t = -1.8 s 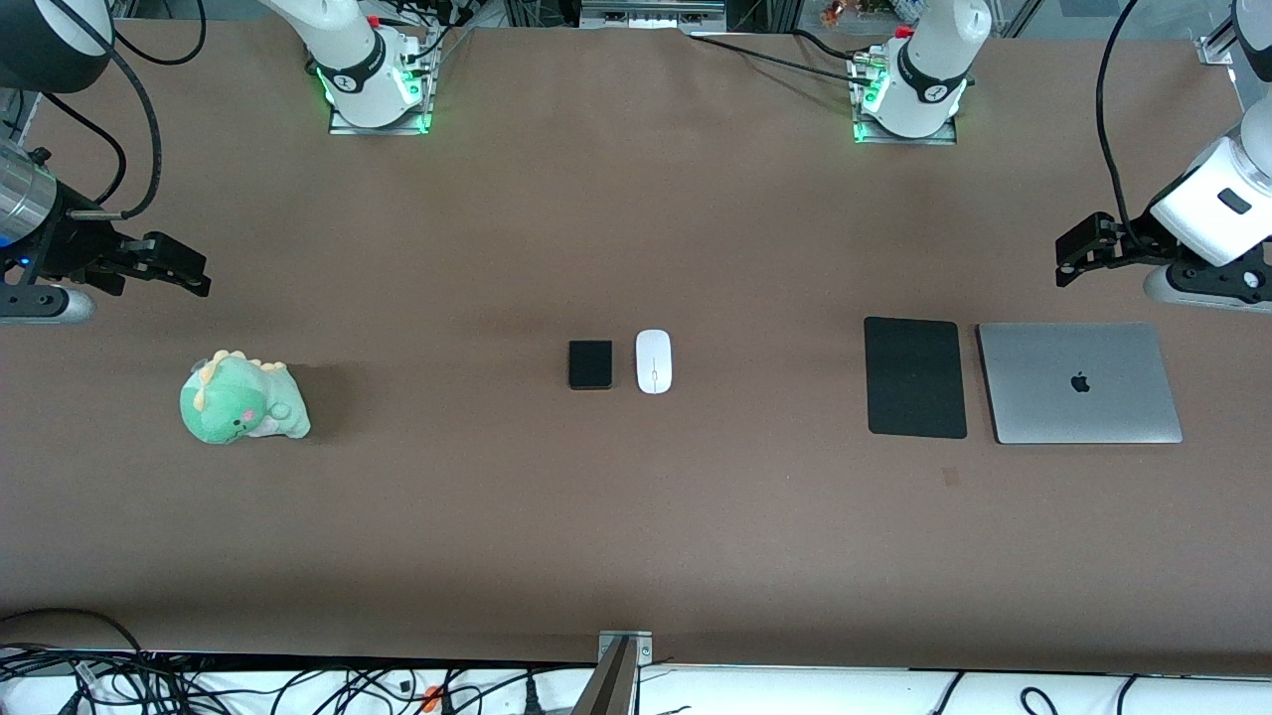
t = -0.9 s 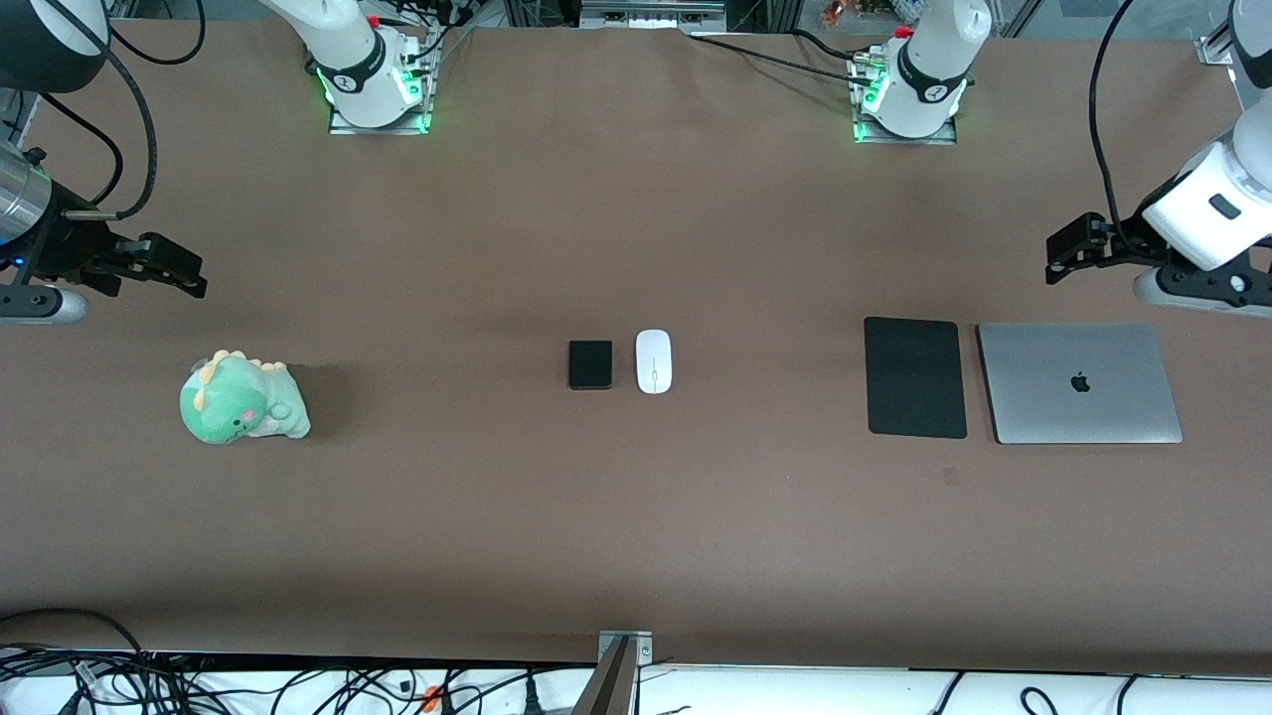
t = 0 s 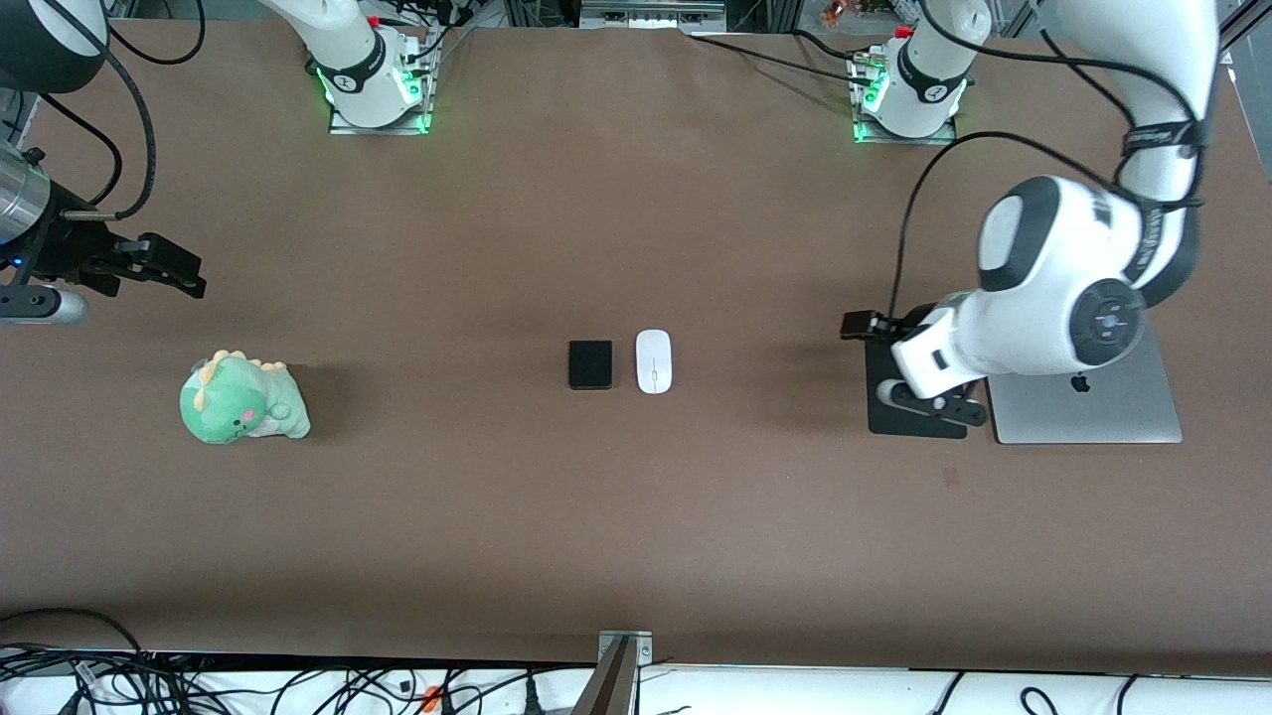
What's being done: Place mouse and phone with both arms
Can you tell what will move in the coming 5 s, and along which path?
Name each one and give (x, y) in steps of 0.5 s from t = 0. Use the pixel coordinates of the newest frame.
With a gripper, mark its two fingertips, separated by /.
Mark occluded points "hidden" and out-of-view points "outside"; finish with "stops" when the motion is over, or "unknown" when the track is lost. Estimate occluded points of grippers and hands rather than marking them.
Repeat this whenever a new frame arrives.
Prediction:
white computer mouse: (654, 362) (654, 362) (654, 362) (654, 362) (654, 362) (654, 365) (698, 377) (832, 385) (912, 388) (921, 393) (931, 397)
robot's left gripper: (846, 331)/(902, 347) (731, 338)/(786, 351) (667, 337)/(721, 343) (640, 332)/(691, 336) (628, 345)/(677, 353) (631, 350)/(675, 358) (658, 372)/(692, 377) (811, 378)/(850, 381) (939, 389)/(977, 395) (928, 398)/(962, 403) (918, 393)/(954, 399)
robot's right gripper: (124, 289)/(201, 292) (124, 289)/(201, 292) (124, 290)/(201, 292) (123, 290)/(200, 292) (122, 290)/(199, 292) (123, 290)/(201, 292) (126, 290)/(203, 292) (194, 300)/(270, 295) (316, 342)/(385, 328) (435, 379)/(496, 374) (485, 365)/(542, 369)

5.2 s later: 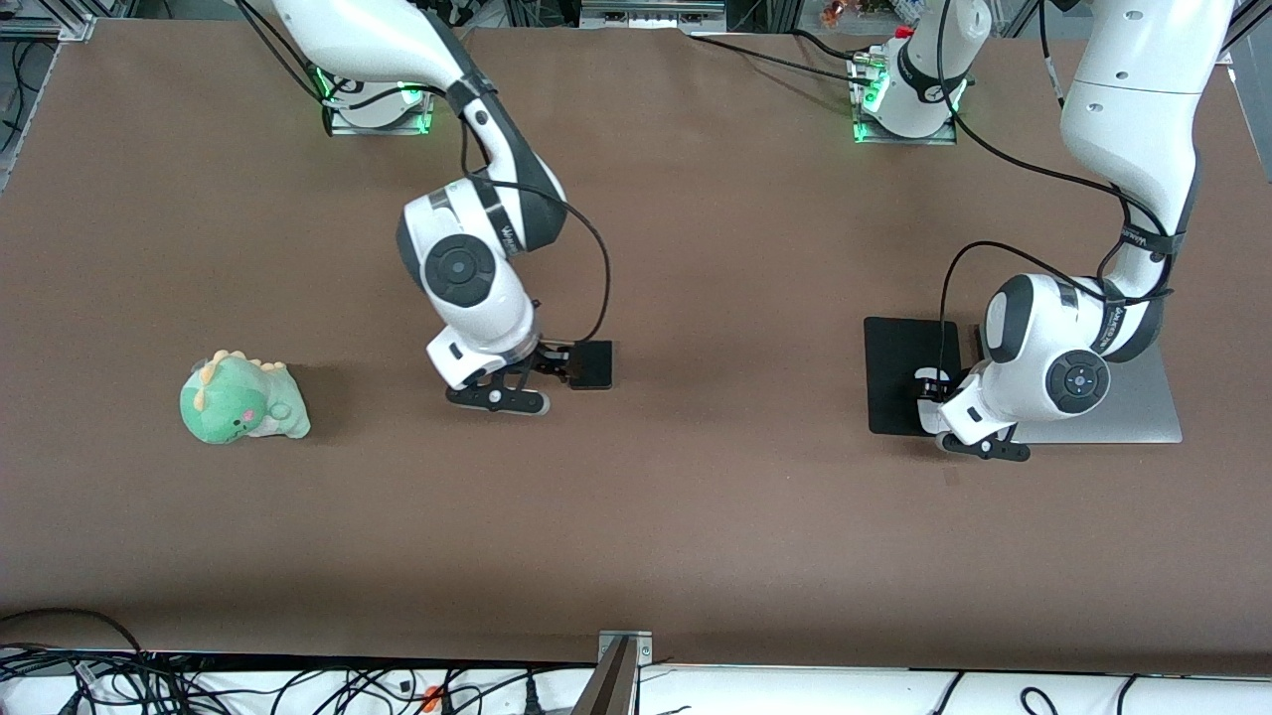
small black phone: (590, 363) (590, 363) (590, 363) (590, 363) (588, 365) (582, 369) (558, 380) (507, 401) (407, 399) (364, 389) (370, 395)
robot's left gripper: (915, 392)/(961, 399) (928, 398)/(983, 406) (977, 385)/(1043, 395) (1006, 364)/(1078, 375) (1039, 278)/(1123, 291) (1043, 242)/(1128, 254) (1024, 258)/(1107, 264) stops
robot's right gripper: (504, 364)/(560, 371) (550, 356)/(602, 365) (565, 351)/(616, 355) (561, 358)/(611, 358) (566, 361)/(606, 359) (564, 363)/(605, 360) (529, 383)/(571, 376) (476, 401)/(518, 391) (387, 388)/(431, 382) (341, 380)/(384, 379) (345, 388)/(387, 389)

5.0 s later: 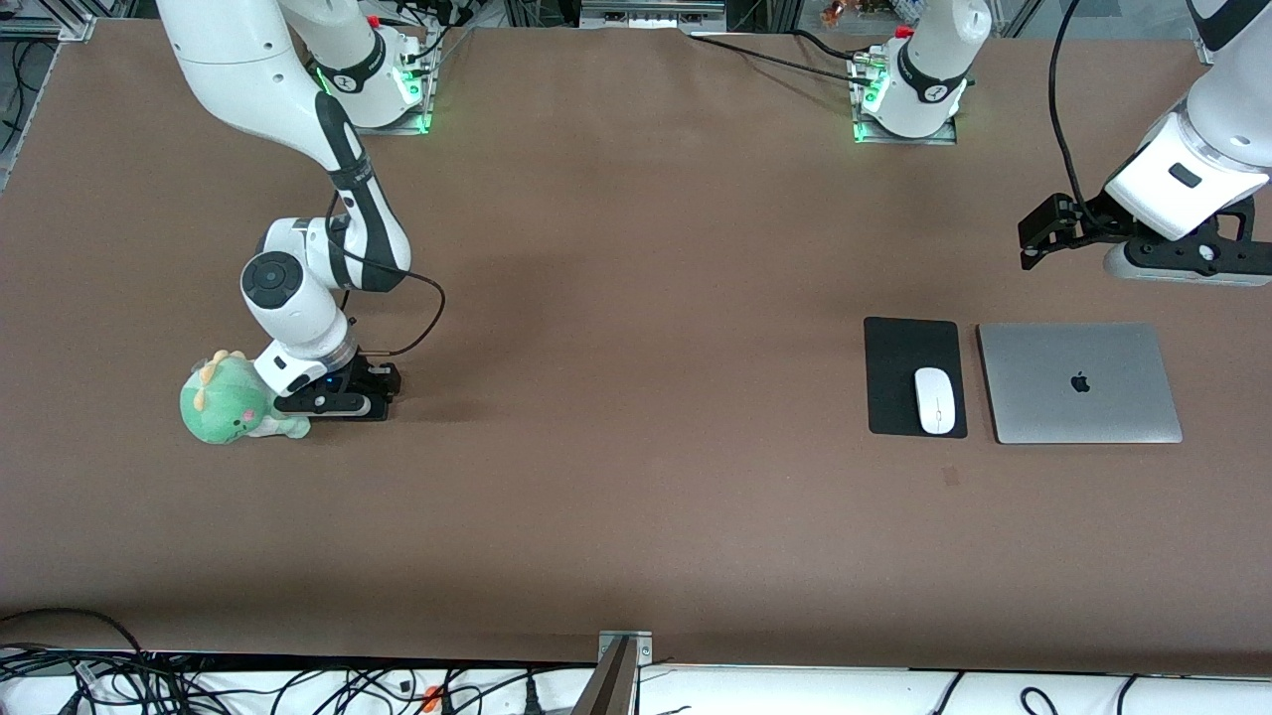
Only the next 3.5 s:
robot's right gripper: (344, 388)/(386, 388) (345, 387)/(396, 387) (345, 389)/(398, 388) (308, 392)/(367, 389) (216, 331)/(281, 328) (138, 283)/(211, 281) (100, 267)/(179, 264) (96, 269)/(176, 266)

